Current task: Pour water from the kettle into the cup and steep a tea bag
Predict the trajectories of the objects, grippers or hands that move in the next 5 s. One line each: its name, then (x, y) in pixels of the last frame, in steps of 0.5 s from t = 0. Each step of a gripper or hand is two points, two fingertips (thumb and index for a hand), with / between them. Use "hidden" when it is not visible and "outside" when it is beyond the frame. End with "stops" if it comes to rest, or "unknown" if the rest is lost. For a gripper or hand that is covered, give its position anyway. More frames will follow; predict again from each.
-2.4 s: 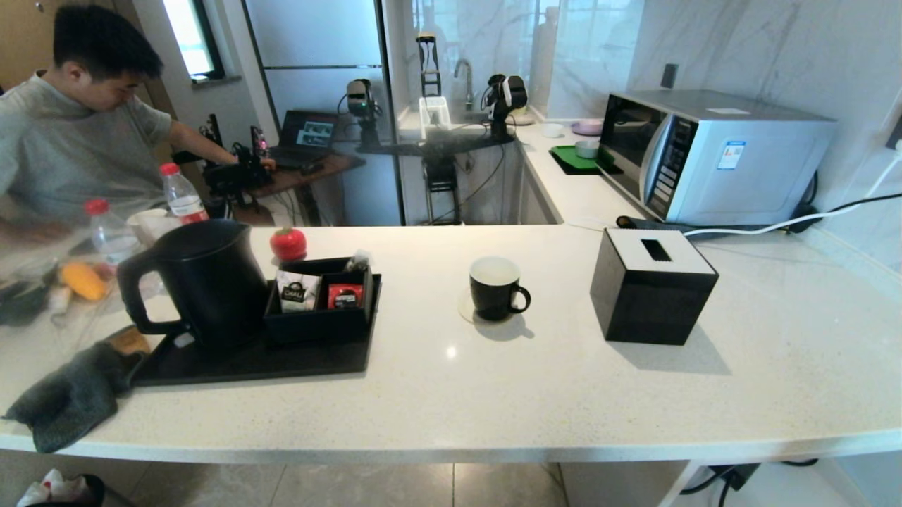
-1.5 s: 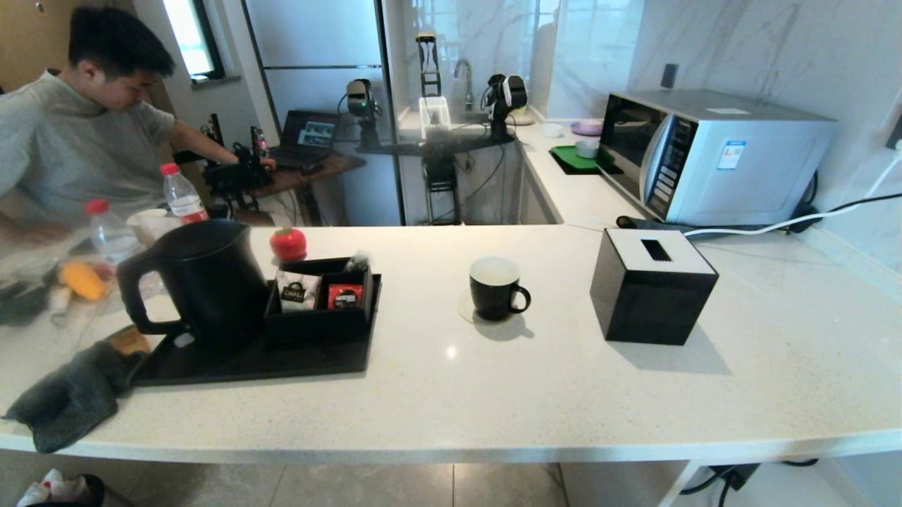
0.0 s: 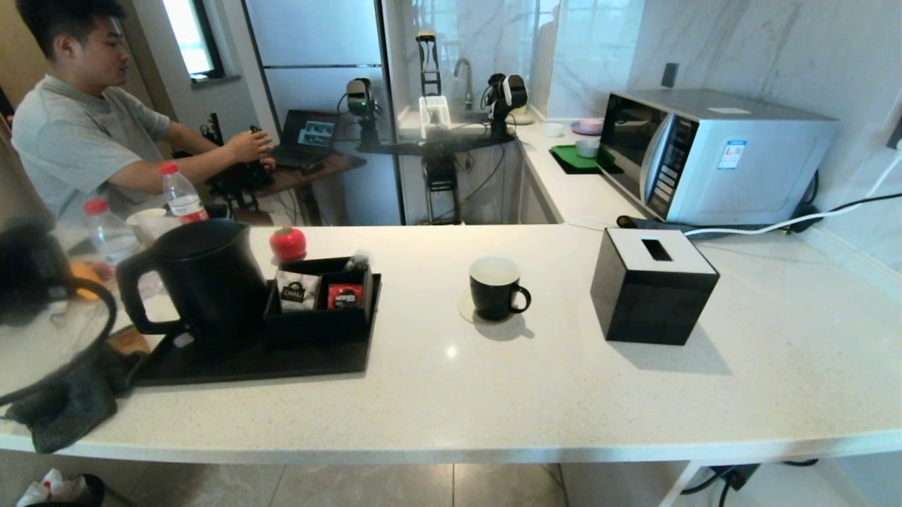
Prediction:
person's right hand: (264, 134)/(272, 142) (261, 134)/(271, 141) (263, 123)/(274, 129) (267, 110)/(279, 113) (270, 98)/(284, 98) (288, 90)/(303, 95) (297, 90)/(312, 95) (300, 90)/(316, 96) stops
robot's left gripper: (35, 234)/(39, 234) (114, 295)/(117, 294) (100, 342)/(143, 327) (66, 352)/(141, 324) (75, 348)/(158, 319) (82, 331)/(165, 305) (83, 323)/(166, 297) (72, 321)/(157, 297) (67, 321)/(151, 297) (77, 307)/(158, 286) (81, 291)/(161, 273)

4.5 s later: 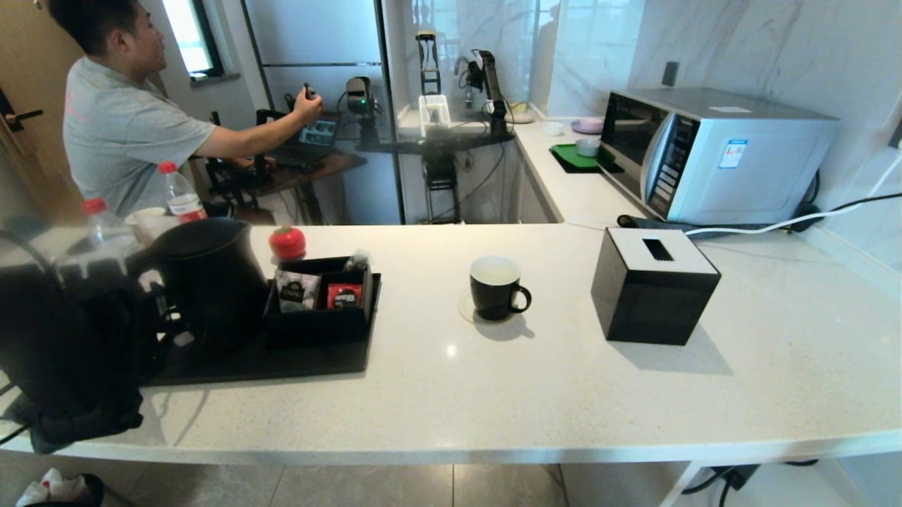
black electric kettle: (203, 283) (207, 281) (211, 278) (213, 277) (206, 278) (200, 279) (199, 278) (201, 271) (202, 259) (198, 249) (211, 238)
person's right hand: (304, 89)/(320, 97) (306, 90)/(322, 98) (308, 91)/(323, 100) (306, 90)/(321, 97) (296, 87)/(310, 98) (298, 100)/(307, 111) (298, 113)/(301, 124) (301, 116)/(302, 128) (303, 121)/(305, 132) (309, 127)/(309, 136) (311, 128)/(310, 137)
robot's left gripper: (76, 308)/(158, 287) (81, 292)/(161, 273) (79, 284)/(160, 266) (82, 276)/(163, 261) (104, 274)/(147, 265) (117, 273)/(137, 269) (116, 271)/(136, 267) (112, 257)/(133, 253) (105, 242)/(126, 238) (94, 230)/(116, 226) (93, 213)/(116, 209)

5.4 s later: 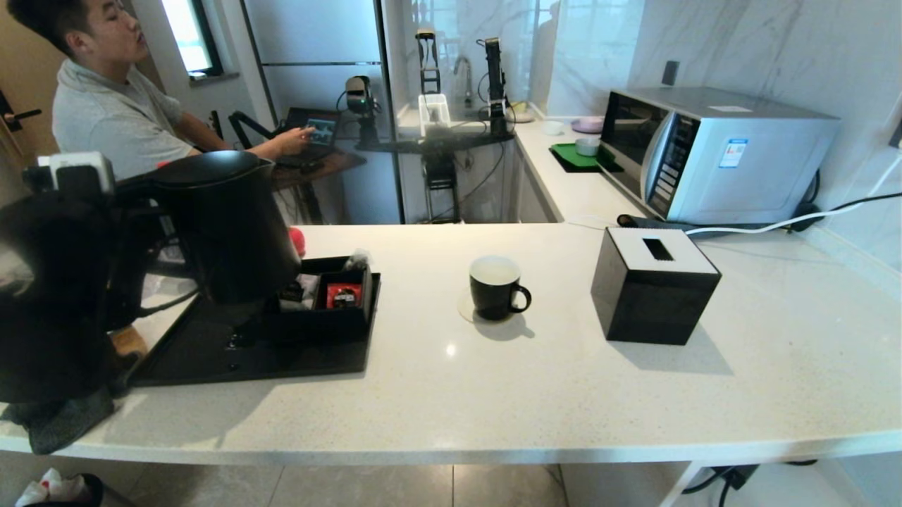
black electric kettle: (224, 230) (273, 227) (320, 227) (347, 241) (370, 248) (384, 256) (392, 261) (399, 264) (401, 259) (405, 261) (409, 262)
person's right hand: (311, 128)/(310, 137) (298, 123)/(306, 130) (285, 117)/(301, 123) (280, 110)/(297, 117) (278, 103)/(296, 112) (278, 98)/(295, 105) stops
robot's left gripper: (118, 198)/(141, 194) (166, 187)/(188, 185) (231, 181)/(252, 179) (263, 190)/(282, 189) (298, 195)/(316, 196) (316, 202)/(334, 204) (331, 202)/(348, 205) (341, 208)/(357, 212) (345, 203)/(361, 208) (351, 205)/(367, 209) (362, 201)/(377, 207)

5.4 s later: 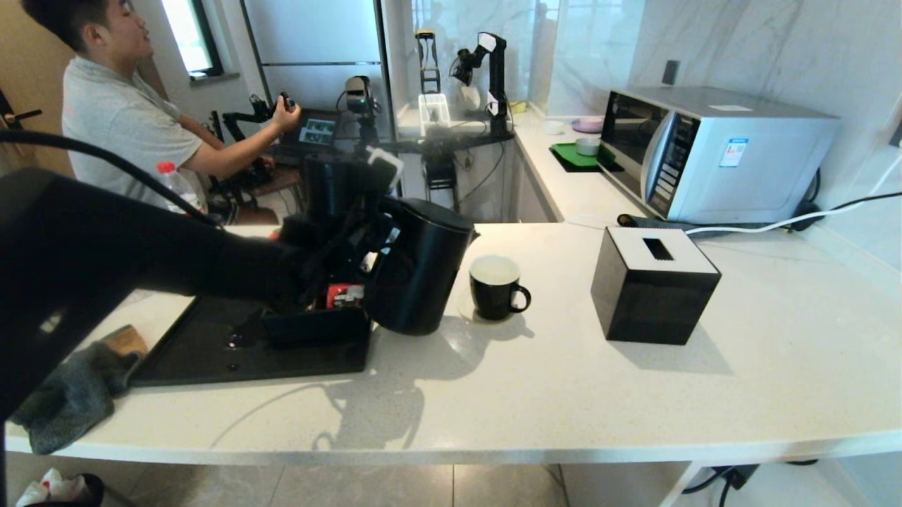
person's right hand: (282, 97)/(299, 107) (295, 116)/(308, 128) (291, 108)/(305, 120) (284, 94)/(299, 108) (286, 101)/(298, 115) (288, 108)/(297, 121) (291, 114)/(297, 127) (297, 119)/(300, 130) (299, 120)/(302, 131) (296, 116)/(300, 127) (296, 103)/(301, 116)
robot's left gripper: (363, 201)/(377, 208) (361, 202)/(375, 210) (362, 202)/(376, 210) (364, 200)/(377, 209) (370, 196)/(382, 206) (375, 195)/(387, 205) (382, 189)/(394, 200) (386, 179)/(397, 190) (393, 177)/(403, 189) (398, 181)/(407, 193) (400, 182)/(409, 194)

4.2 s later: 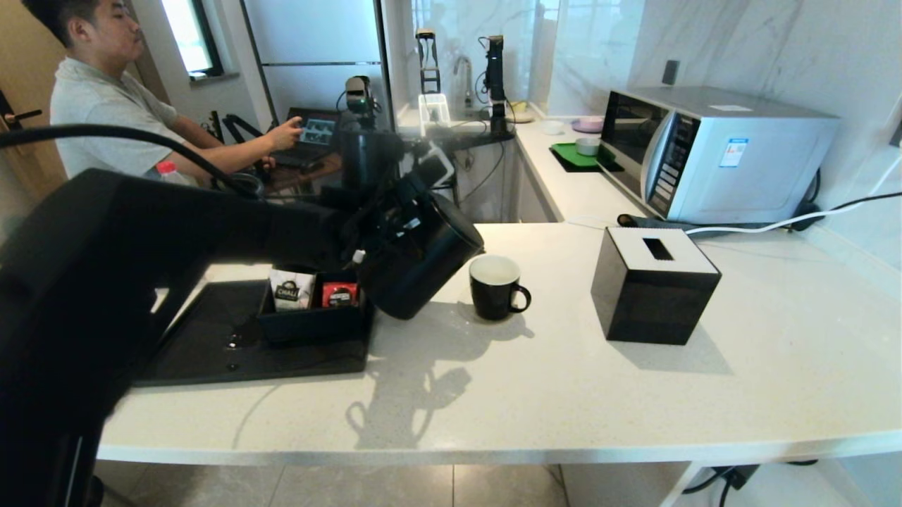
person's right hand: (299, 120)/(302, 131) (295, 113)/(299, 124) (297, 96)/(302, 110) (305, 86)/(310, 98) (320, 87)/(321, 99) (331, 102)/(332, 110) (333, 102)/(335, 111) (336, 103)/(339, 112) stops

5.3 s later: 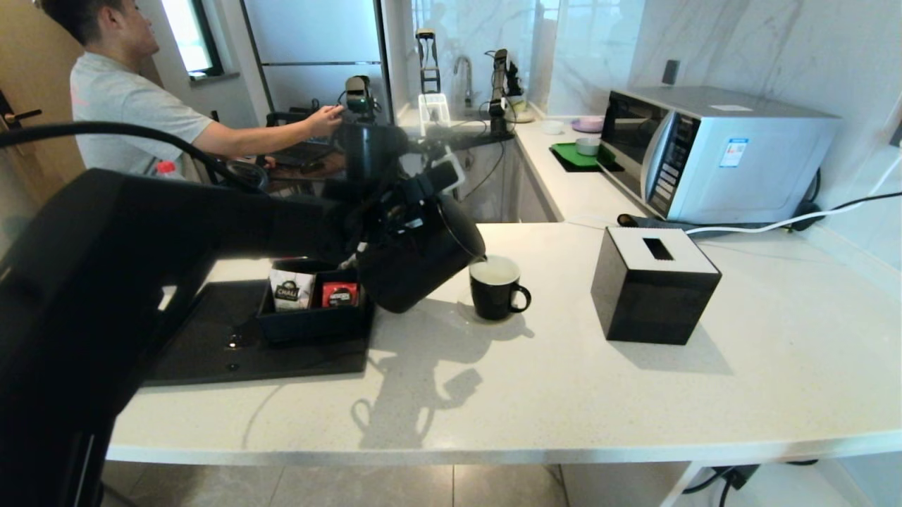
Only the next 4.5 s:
person's right hand: (341, 107)/(342, 115) (342, 108)/(342, 117) (342, 108)/(342, 117) (337, 105)/(341, 113) (316, 97)/(330, 103) (300, 98)/(314, 105) (289, 101)/(304, 106) stops

